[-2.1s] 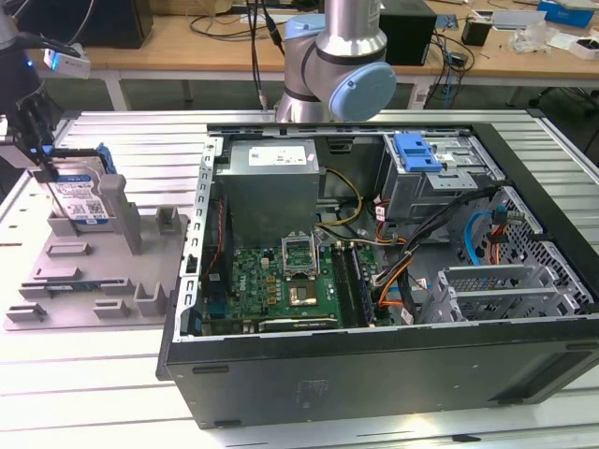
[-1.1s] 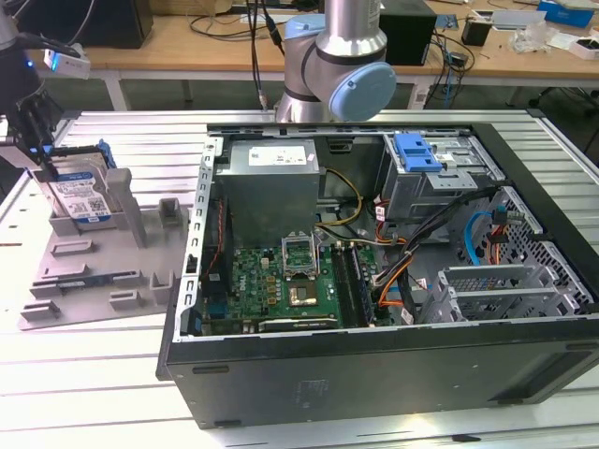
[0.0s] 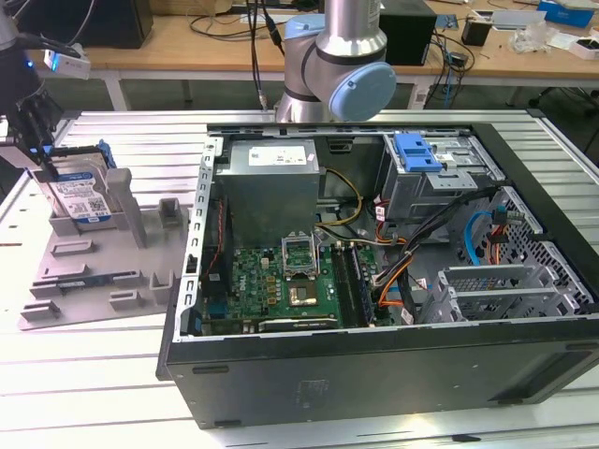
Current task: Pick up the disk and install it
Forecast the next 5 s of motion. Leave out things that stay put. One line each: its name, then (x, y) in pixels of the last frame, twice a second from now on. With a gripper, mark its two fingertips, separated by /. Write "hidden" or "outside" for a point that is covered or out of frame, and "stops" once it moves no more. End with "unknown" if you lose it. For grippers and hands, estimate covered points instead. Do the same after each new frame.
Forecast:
gripper: (55, 168)/(50, 180) (55, 168)/(50, 180) (55, 168)/(50, 180) (54, 168)/(49, 180) (54, 168)/(50, 180) (54, 168)/(50, 180) (54, 168)/(49, 179) (53, 165)/(48, 177) (51, 163)/(46, 175) (50, 161)/(45, 173) (48, 159)/(42, 170)

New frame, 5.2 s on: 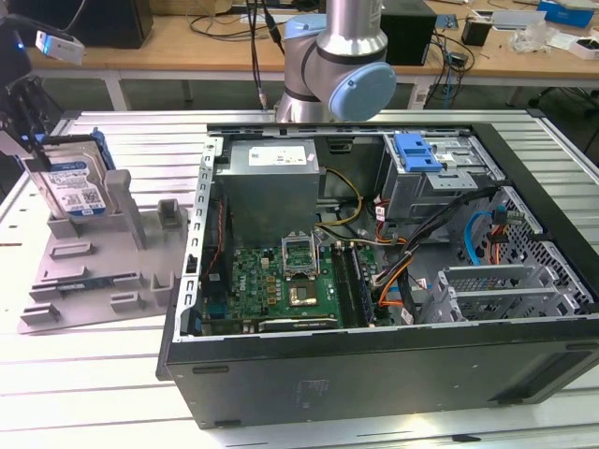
hard drive in blue caddy: (73, 180) (70, 174) (67, 168) (63, 161) (60, 157) (57, 153) (55, 149) (52, 144) (46, 134) (39, 121) (33, 107)
gripper: (47, 157)/(42, 169) (44, 153)/(39, 164) (40, 145)/(34, 156) (36, 138)/(30, 150) (32, 132)/(26, 143) (30, 128)/(23, 139) (27, 124)/(21, 135) (23, 117)/(16, 128) (17, 106)/(10, 116) (8, 91)/(0, 101) outside

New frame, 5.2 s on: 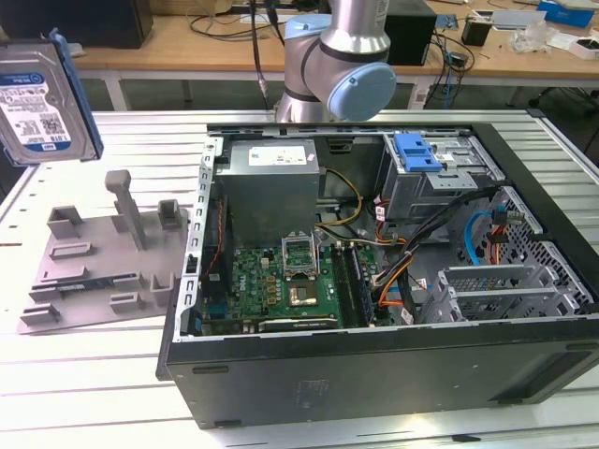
hard drive in blue caddy: (30, 102) (24, 91) (17, 77) (11, 65) (13, 65) (35, 69) (56, 71) (83, 71) (98, 73) (114, 76) (136, 79)
gripper: outside outside outside outside outside outside (20, 38)/(10, 47) (47, 37)/(39, 46) (58, 36)/(51, 45) (77, 38)/(70, 48) (104, 42)/(99, 52)

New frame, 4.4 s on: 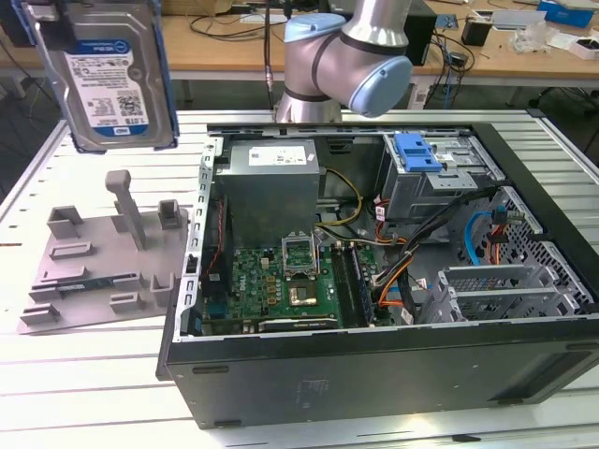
hard drive in blue caddy: (109, 75) (132, 78) (155, 83) (181, 89) (206, 96) (232, 102) (262, 109) (292, 116) (321, 123) (348, 128) (369, 131)
gripper: (68, 37)/(61, 47) (100, 41)/(94, 51) (119, 45)/(115, 55) (147, 50)/(144, 61) (175, 57)/(174, 69) (199, 63)/(200, 75) (227, 69)/(229, 82) (265, 77)/(270, 91) (294, 83)/(301, 97) (320, 87)/(329, 102) (335, 89)/(344, 104)

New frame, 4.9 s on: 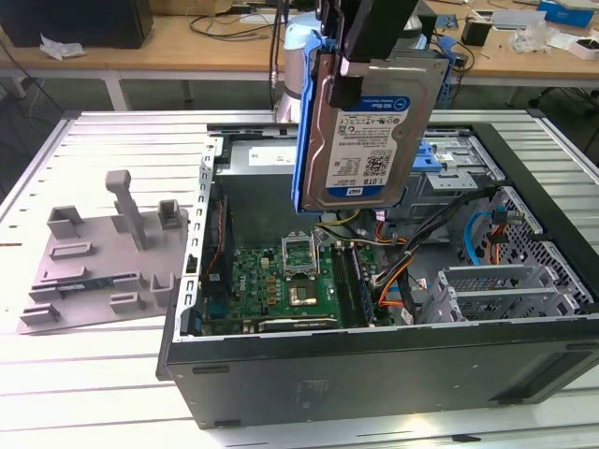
hard drive in blue caddy: (369, 131) (369, 131) (372, 131) (375, 132) (376, 133) (376, 133) (376, 133) (376, 135) (376, 140) (379, 144) (382, 147)
gripper: (335, 89)/(344, 104) (335, 89)/(344, 104) (337, 90)/(346, 105) (341, 92)/(350, 107) (341, 92)/(351, 107) (341, 92)/(351, 107) (341, 92)/(351, 107) (341, 93)/(351, 109) (341, 98)/(350, 115) (342, 103)/(350, 120) (348, 106)/(356, 123)

